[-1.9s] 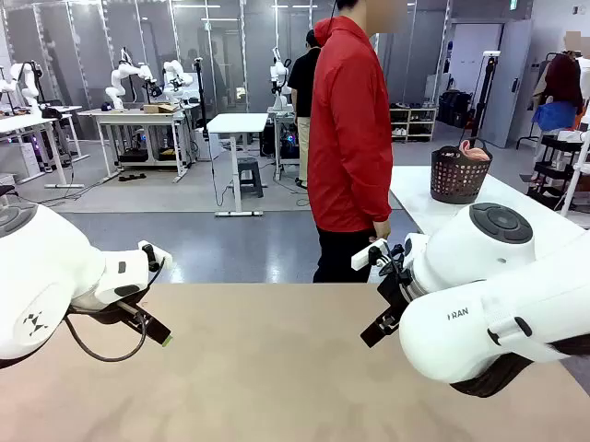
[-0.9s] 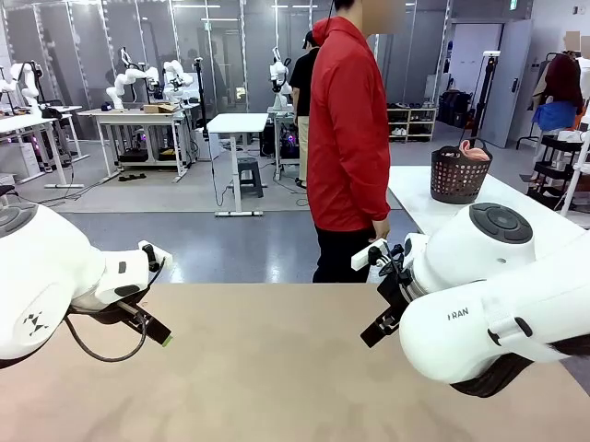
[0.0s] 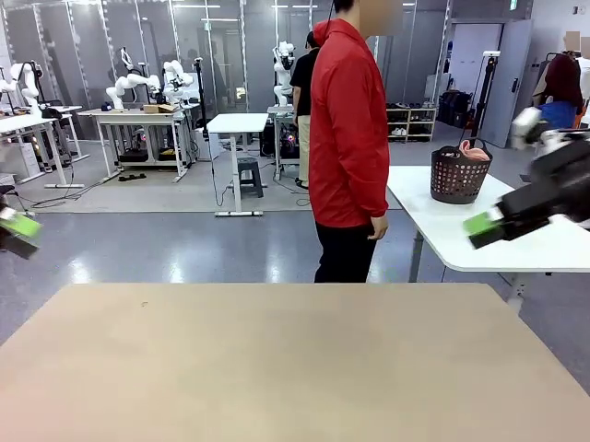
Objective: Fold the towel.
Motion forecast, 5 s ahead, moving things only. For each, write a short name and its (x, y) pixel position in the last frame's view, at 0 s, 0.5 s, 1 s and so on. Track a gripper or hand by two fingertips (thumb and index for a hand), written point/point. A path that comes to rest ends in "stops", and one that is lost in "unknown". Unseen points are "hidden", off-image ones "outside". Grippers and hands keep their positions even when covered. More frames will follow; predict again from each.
black perforated basket: (460, 174) (460, 174) (460, 174) (460, 174) (446, 173) (432, 190) (412, 235) (440, 276) (449, 286) stops
pink towel: (462, 168) (462, 168) (462, 168) (462, 168) (445, 167) (430, 187) (408, 230) (436, 272) (444, 282) (408, 238) (362, 181)
hand on the left: (385, 227)/(372, 239) (385, 226)/(372, 237) (423, 182)/(422, 196) (454, 145)/(462, 164) (420, 168)/(428, 180) (393, 170)/(404, 189) (363, 193)/(367, 222) (387, 217)/(387, 248) (454, 237)/(462, 261) (402, 213)/(413, 235) (318, 177)/(330, 201)
hand on the right: outside outside outside (443, 138)/(454, 143) (426, 154)/(431, 156) (414, 167)/(423, 168) (426, 199)/(432, 198) (463, 235)/(469, 234) (469, 240)/(478, 242) (471, 242)/(480, 242) (475, 245)/(484, 242)
robot's left gripper: (27, 233)/(31, 254) outside outside stops
robot's right gripper: (477, 245)/(475, 228) outside outside outside stops

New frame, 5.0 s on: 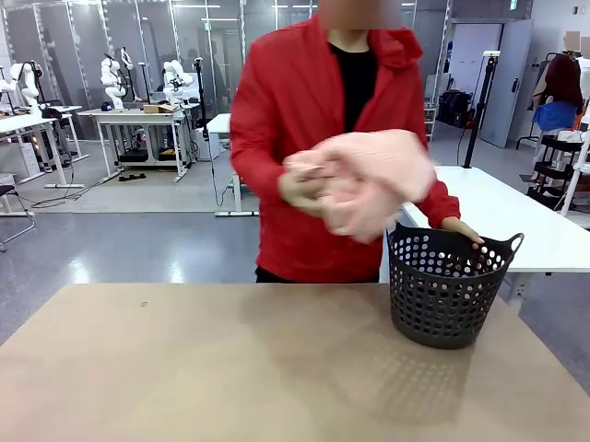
pink towel: (362, 181) (310, 283) (277, 351) (275, 360) (275, 360) (276, 335) (279, 292) (281, 284) (282, 297) (284, 287) (285, 278)
hand on the left: (318, 177)/(330, 201) (280, 238)/(276, 258) (264, 276)/(250, 290) (285, 290)/(277, 302) (313, 322)/(317, 337) (300, 236)/(299, 250) (261, 166)/(264, 182) (229, 180)/(229, 194) (207, 229)/(202, 240) (195, 212)/(190, 224) (182, 194)/(178, 208)
hand on the right: (475, 245)/(484, 242) (416, 228)/(425, 228) (380, 223)/(396, 220) (363, 229)/(384, 222) (327, 221)/(331, 228) (327, 233)/(344, 246) (330, 228)/(336, 239) (341, 227)/(340, 237) (357, 228)/(356, 239) (374, 215)/(372, 225) (391, 203)/(387, 212)

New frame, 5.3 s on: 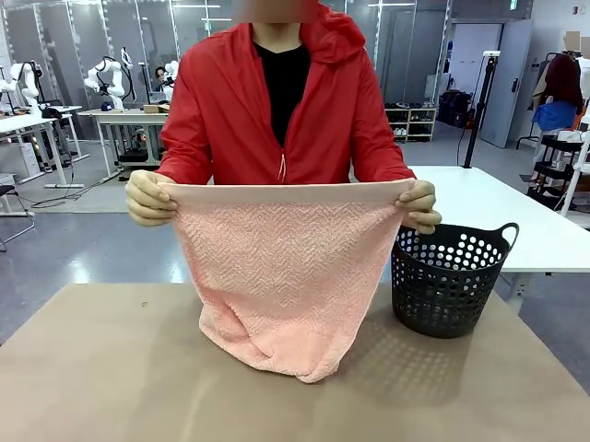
hand on the left: (175, 183)/(171, 198) (175, 180)/(167, 194) (174, 177)/(164, 191) stops
hand on the right: (401, 195)/(396, 204) (405, 195)/(403, 204) (410, 195)/(409, 204) (413, 195)/(414, 205) (415, 195)/(416, 205) (417, 194)/(418, 204) (416, 193)/(417, 203) (416, 193)/(417, 202) stops
robot's left gripper: outside outside (33, 225)/(56, 178) (45, 251)/(64, 200) (50, 242)/(73, 189) (124, 193)/(147, 142) (173, 194)/(191, 151) (187, 206)/(202, 169) (202, 219)/(205, 212) stops
robot's right gripper: outside outside (532, 203)/(545, 243) (520, 221)/(536, 265) (514, 204)/(532, 249) (447, 119)/(461, 166) (406, 140)/(417, 180) (381, 172)/(390, 207) (370, 203)/(377, 230) (378, 208)/(382, 227) (380, 215)/(381, 218)

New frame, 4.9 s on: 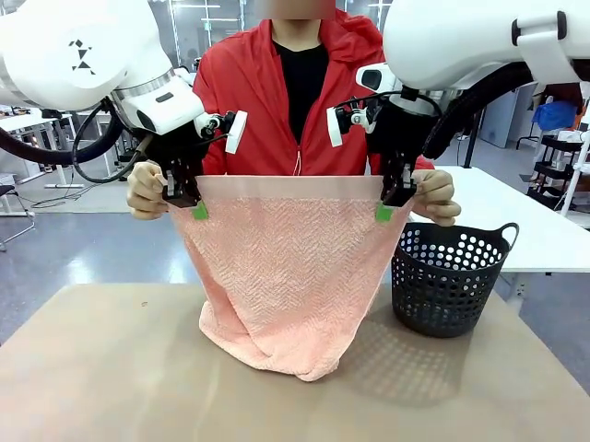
pink towel: (289, 269) (291, 269) (291, 270) (291, 271) (291, 272) (294, 263) (295, 249) (296, 234) (294, 243) (291, 252) (290, 251)
hand on the left: (176, 175)/(165, 189) (178, 173)/(168, 187) (210, 206)/(206, 222) (242, 239)/(244, 258) (275, 273)/(282, 293) (305, 204)/(315, 216) (297, 179)/(306, 186) (325, 117)/(326, 128) (316, 156)/(320, 168) (307, 194)/(313, 208) (272, 203)/(277, 221)
hand on the right: (414, 189)/(415, 199) (412, 190)/(414, 200) (391, 214)/(390, 227) (371, 239)/(365, 254) (350, 263)/(341, 281) (336, 179)/(328, 189) (330, 138)/(327, 148) (338, 125)/(335, 137) (353, 140)/(348, 150) (367, 155)/(361, 163) (323, 157)/(303, 171)

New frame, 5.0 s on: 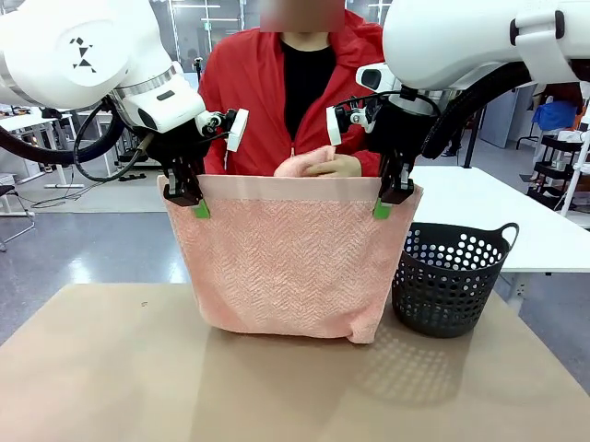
hand on the left: (272, 203)/(277, 221) (227, 208)/(226, 226) (181, 170)/(172, 184) (179, 169)/(170, 180) (177, 167)/(168, 175) (176, 167)/(169, 175) (176, 167)/(170, 176) (175, 167)/(171, 177) (174, 165)/(171, 176) (173, 163)/(170, 174) (171, 159)/(170, 171)
hand on the right: (323, 157)/(303, 171) (301, 143)/(285, 157) (335, 129)/(323, 134) (367, 154)/(360, 165) (399, 180)/(397, 196) (405, 183)/(404, 199) (405, 181)/(404, 195) (405, 179)/(403, 192) (405, 173)/(405, 182) (405, 167)/(406, 173) (404, 163)/(405, 168)
robot's left gripper: (205, 215)/(206, 215) (205, 215)/(206, 215) (205, 215)/(206, 215) (205, 215)/(206, 215) (206, 215)/(206, 215) (206, 215)/(206, 215) (202, 223)/(209, 204) (194, 194)/(202, 166) (179, 170)/(188, 129) (192, 176)/(201, 137) (204, 194)/(214, 162)
robot's right gripper: (379, 216)/(379, 217) (379, 216)/(379, 217) (379, 216)/(379, 217) (379, 216)/(379, 217) (379, 216)/(379, 217) (378, 216)/(379, 217) (378, 210)/(380, 222) (388, 178)/(390, 197) (401, 132)/(404, 170) (387, 142)/(389, 177) (374, 163)/(376, 192)

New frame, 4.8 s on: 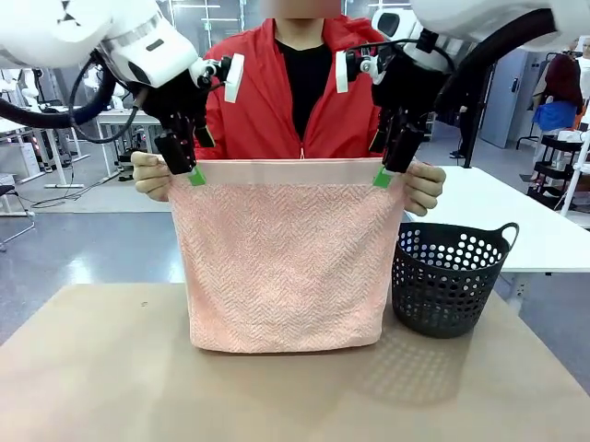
pink towel: (288, 254) (288, 254) (288, 254) (288, 254) (289, 256) (289, 256) (287, 247) (287, 237) (288, 216) (288, 209) (288, 216)
hand on the left: (171, 159)/(170, 170) (171, 159)/(170, 171) (173, 158)/(171, 169) (172, 158)/(172, 168) (170, 163)/(170, 180) (187, 295)/(186, 320) (192, 286)/(192, 310) (194, 249)/(192, 268) (190, 170)/(185, 183) (184, 148)/(178, 160) (175, 160)/(169, 175)
hand on the right: (404, 163)/(405, 168) (404, 162)/(406, 167) (402, 160)/(405, 165) (402, 160)/(406, 165) (406, 169)/(409, 181) (382, 282)/(377, 306) (375, 279)/(372, 304) (376, 246)/(374, 266) (390, 168)/(393, 178) (397, 148)/(401, 157) (398, 157)/(402, 168)
robot's left gripper: (201, 183)/(211, 147) (206, 204)/(213, 185) (208, 202)/(211, 193) (209, 199)/(210, 197) stops
robot's right gripper: (376, 155)/(378, 185) (373, 184)/(374, 203) (372, 194)/(372, 204) (372, 197)/(372, 199) stops

